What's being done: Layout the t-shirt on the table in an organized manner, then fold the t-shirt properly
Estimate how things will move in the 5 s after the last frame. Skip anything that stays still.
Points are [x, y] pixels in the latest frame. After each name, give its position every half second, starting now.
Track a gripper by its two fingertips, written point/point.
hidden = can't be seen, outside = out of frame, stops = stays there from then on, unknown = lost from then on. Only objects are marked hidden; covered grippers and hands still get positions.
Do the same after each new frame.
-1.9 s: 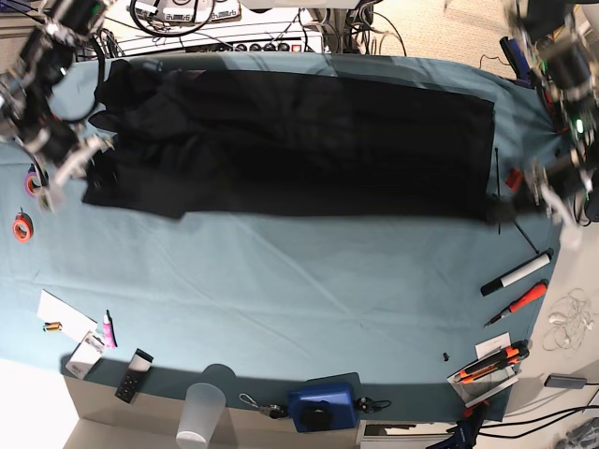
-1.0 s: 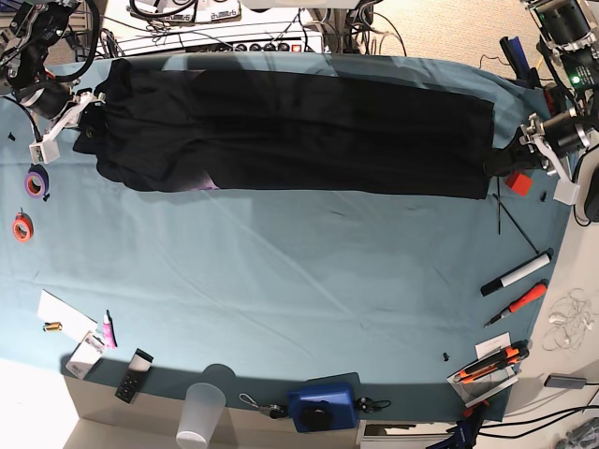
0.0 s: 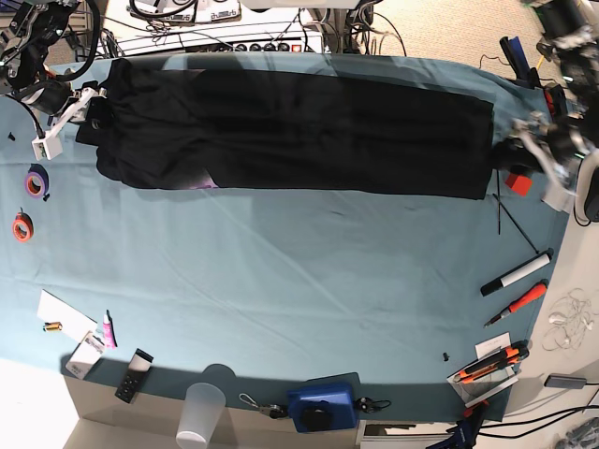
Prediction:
black t-shirt with sun print: [290, 132] [290, 132] [290, 132] [288, 131] [251, 128] [224, 127] stops
robot's left gripper: [508, 174]/[489, 168] [495, 167]/[473, 165] [450, 167]/[441, 166] [448, 149]/[445, 148] [363, 147]/[360, 145] [261, 156]/[258, 153] [230, 170]/[204, 143] [247, 166]/[237, 158] [312, 137]/[291, 119] [321, 136]/[300, 118] [320, 136]/[300, 118]
robot's right gripper: [115, 115]/[104, 117] [115, 115]/[104, 117] [115, 115]/[104, 117] [115, 115]/[104, 117] [115, 115]/[104, 117] [115, 115]/[104, 117] [115, 116]/[104, 118] [114, 121]/[103, 123] [98, 131]/[88, 132] [62, 140]/[42, 141] [110, 136]/[94, 134]

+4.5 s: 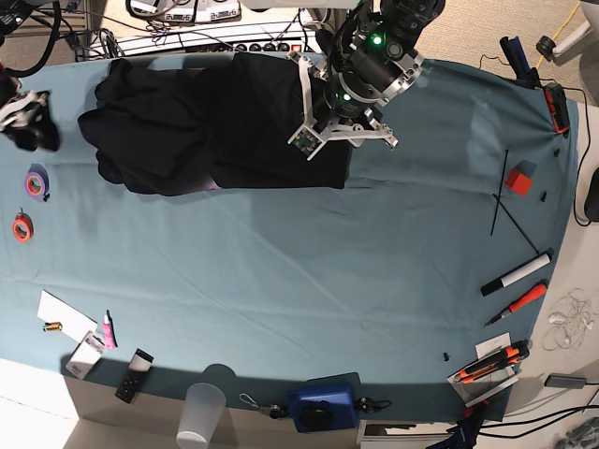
black t-shirt with sun print: [220, 124] [224, 125] [229, 125] [226, 127] [197, 137] [168, 147] [152, 153] [156, 154] [156, 154] [165, 153] [167, 153]
robot's left gripper: [321, 136]/[300, 118] [320, 136]/[300, 118] [317, 141]/[296, 123] [317, 141]/[296, 123] [331, 148]/[309, 131] [444, 170]/[419, 163] [451, 169]/[426, 164] [451, 173]/[426, 168] [398, 174]/[374, 165] [384, 174]/[361, 164] [328, 162]/[308, 144]
robot's right gripper: [62, 140]/[42, 141] [110, 136]/[94, 134] [168, 132]/[154, 130] [120, 143]/[116, 142] [30, 173]/[26, 172] [97, 180]/[91, 181] [166, 169]/[160, 172] [178, 172]/[160, 183] [133, 162]/[123, 165] [212, 129]/[204, 134] [165, 160]/[157, 163]

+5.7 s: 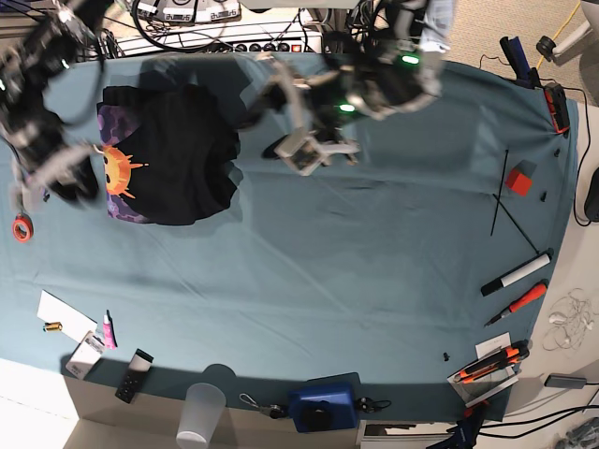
black t-shirt with sun print: [167, 155] [167, 155] [166, 155] [166, 156] [169, 153] [171, 156] [174, 176] [188, 180] [191, 183] [193, 179] [196, 176]
robot's left gripper: [260, 152]/[235, 125] [233, 166]/[202, 147] [226, 163]/[198, 148] [218, 158]/[192, 147] [206, 156]/[199, 154] [182, 142]/[180, 140] [181, 197]/[179, 196] [192, 209]/[190, 207] [190, 221]/[188, 219] [185, 248]/[168, 227] [189, 278]/[169, 251]
robot's right gripper: [104, 193]/[90, 195] [66, 156]/[46, 154] [56, 148]/[37, 143] [85, 149]/[66, 146] [125, 156]/[105, 157] [139, 158]/[120, 159] [157, 160]/[139, 162] [179, 149]/[162, 152] [184, 115]/[165, 121] [181, 115]/[162, 122] [215, 97]/[196, 110]

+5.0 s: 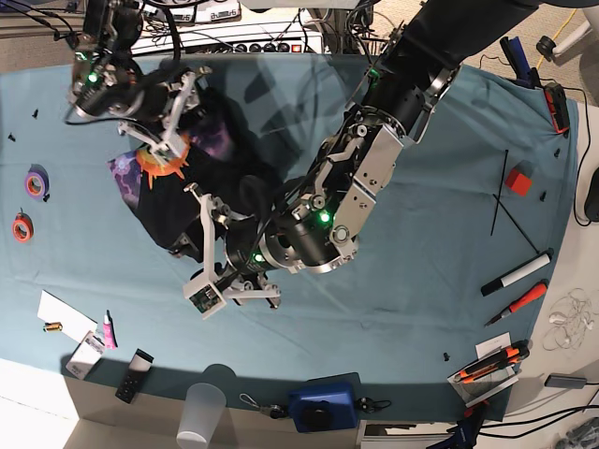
black t-shirt with sun print: [196, 176] [208, 181] stops
robot's left gripper: [189, 278]/[169, 251] [193, 280]/[173, 253] [193, 280]/[173, 253] [281, 319]/[268, 312] [348, 264]/[348, 264] [364, 231]/[364, 231] [394, 205]/[393, 205] [458, 182]/[458, 182] [473, 121]/[473, 121] [493, 46]/[493, 46] outside
robot's right gripper: [215, 97]/[196, 110] [247, 97]/[229, 111] [260, 138]/[241, 152] [219, 175]/[216, 177] [238, 134]/[237, 134] [205, 188]/[205, 188] [224, 201]/[224, 201] [167, 205]/[167, 205] [141, 120]/[140, 120] [146, 23]/[146, 23] outside

